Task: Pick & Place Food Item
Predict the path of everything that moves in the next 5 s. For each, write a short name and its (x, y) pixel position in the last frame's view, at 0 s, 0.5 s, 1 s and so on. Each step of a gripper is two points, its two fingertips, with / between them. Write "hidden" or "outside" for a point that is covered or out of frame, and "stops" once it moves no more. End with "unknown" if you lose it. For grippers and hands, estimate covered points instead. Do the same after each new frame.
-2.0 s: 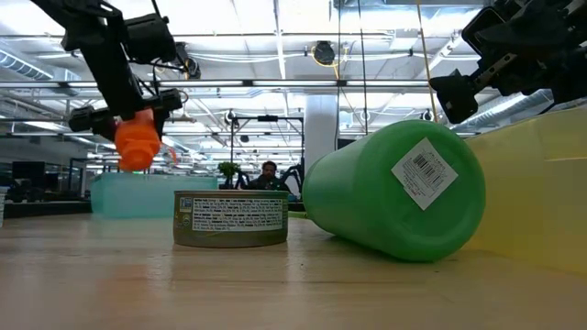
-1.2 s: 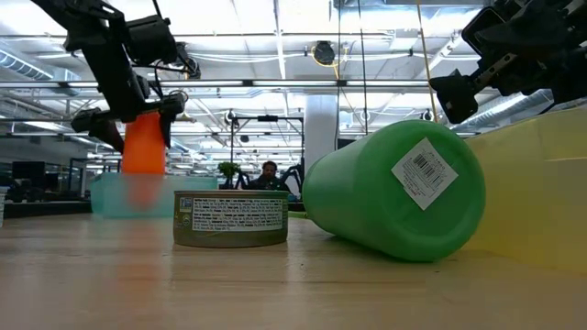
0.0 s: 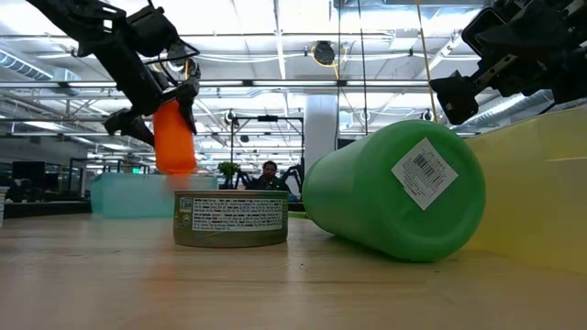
orange water bottle: (174, 147) (178, 147) (175, 150) (167, 164) (151, 192) stops
green water bottle: (394, 191) (394, 191) (394, 191) (394, 191) (394, 191) (394, 191) (394, 191) (362, 192) (330, 192) (322, 193) (325, 193)
robot's left gripper: (164, 149)/(198, 134) (166, 151)/(200, 133) (169, 155)/(202, 137) (154, 161)/(191, 145) (126, 169)/(167, 159) (181, 149)/(212, 126) (230, 87)/(248, 55) (233, 94)/(252, 58) (239, 101)/(259, 63) (249, 91)/(265, 47) (261, 142)/(280, 109)
robot's right gripper: (470, 49)/(429, 90) (470, 49)/(429, 90) (470, 50)/(430, 91) (471, 53)/(431, 94) (466, 56)/(428, 96) (454, 52)/(421, 91) (424, 75)/(387, 108) (431, 127)/(360, 130) (336, 146)/(320, 123) (360, 64)/(361, 57) (395, 71)/(392, 67)

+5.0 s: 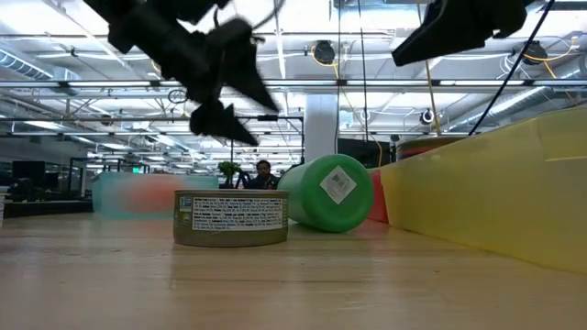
orange water bottle: (151, 192) (151, 192) (151, 192) (151, 192) (151, 192) (151, 192) (151, 192) (153, 192) (159, 192) stops
green water bottle: (325, 193) (324, 193) (324, 193) (324, 193) (313, 194) (256, 170) (199, 147) (146, 137) (128, 171) (131, 184) (128, 194)
robot's left gripper: (261, 142)/(280, 109) (246, 194)/(264, 198) (250, 214)/(261, 225) (260, 218)/(262, 220) (268, 186)/(269, 186) (258, 83)/(258, 83) (201, 49)/(201, 49) (150, 78)/(150, 78) (139, 123)/(139, 122) (126, 135)/(147, 132) (145, 122)/(168, 110)
robot's right gripper: (395, 71)/(392, 67) (399, 82)/(394, 75) (397, 88)/(394, 80) stops

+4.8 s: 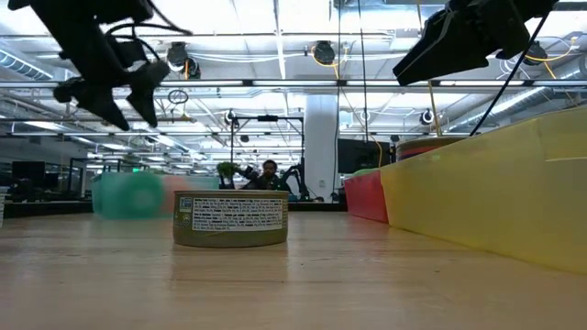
Van Camp's tuna can: (0, 207) (0, 207) (0, 207) (105, 216) (124, 215) (124, 215) (127, 215) (127, 209) (98, 187) (122, 208) (134, 211)
robot's left gripper: (131, 130)/(158, 127) (136, 86)/(139, 35) outside (39, 195)/(70, 176) (120, 159)/(120, 151) (75, 191)/(75, 191) (90, 181)/(90, 181) (79, 194)/(79, 194) (34, 204)/(34, 204) (70, 193)/(70, 193) (105, 183)/(105, 183)
robot's right gripper: (399, 90)/(394, 83) (399, 90)/(394, 84) (400, 97)/(395, 89) (397, 99)/(391, 92) stops

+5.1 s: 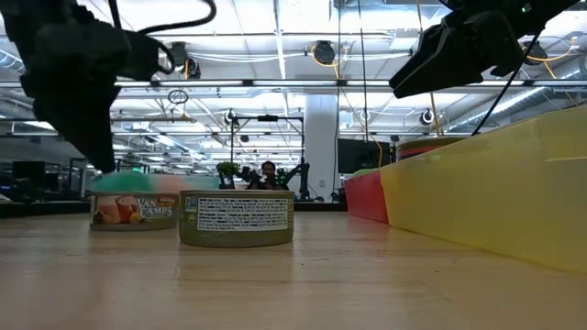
Van Camp's tuna can: (136, 211) (135, 211) (127, 187) (135, 188) (132, 187) (134, 187) (162, 188) (163, 188) (165, 188) (165, 188) (198, 152)
robot's left gripper: (110, 173)/(110, 173) (91, 208)/(91, 208) (59, 230)/(59, 230) (90, 180)/(90, 179) (144, 128)/(165, 108) (106, 153)/(154, 127) (112, 176)/(155, 161) (133, 165)/(157, 151) (165, 159)/(166, 156) (176, 169)/(168, 167) (169, 189)/(166, 189)

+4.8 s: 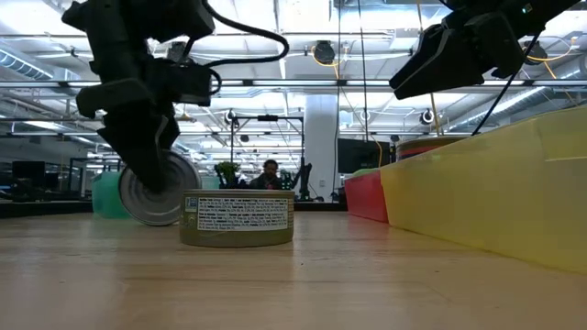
Van Camp's tuna can: (160, 188) (254, 98) (373, 44) (501, 71) (538, 123) (512, 152) (491, 174) (491, 174) (494, 176) (499, 178) hidden
robot's left gripper: (169, 190)/(159, 191) (217, 140)/(214, 137) (380, 45)/(376, 58) (527, 49)/(519, 76) (531, 93)/(530, 130) (502, 86)/(516, 110) (440, 70)/(447, 58) outside outside outside outside
robot's right gripper: (395, 103)/(389, 95) (411, 87)/(405, 84) (428, 66)/(422, 72) (426, 63)/(421, 69) (424, 58)/(419, 65) (430, 52)/(420, 65) (494, 38)/(455, 68) (534, 123)/(478, 139) (542, 161)/(488, 168) (534, 162)/(531, 162) outside

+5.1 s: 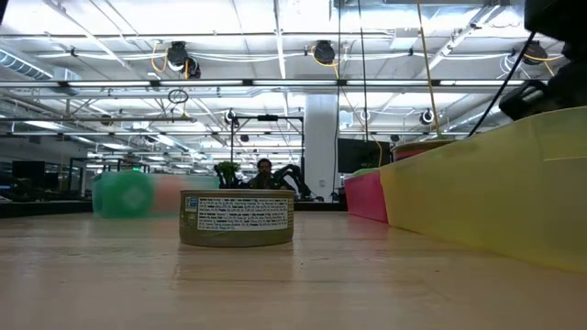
olive-green tuna can: (237, 218) (237, 218) (237, 218) (237, 218) (238, 218) (235, 218) (234, 218) (234, 218) (235, 218) (236, 218) (205, 182)
robot's left gripper: outside (293, 98)/(280, 54) (223, 166)/(218, 161) (187, 181)/(187, 181) (195, 187)/(195, 187) (184, 191)/(184, 191) (185, 175)/(185, 175) (181, 179)/(181, 179) (182, 192)/(182, 192) (175, 200)/(175, 200) (142, 219)/(142, 219)
robot's right gripper: outside outside/(584, 116) (585, 109)/(580, 111) (583, 105)/(580, 106) (582, 102)/(579, 103) stops

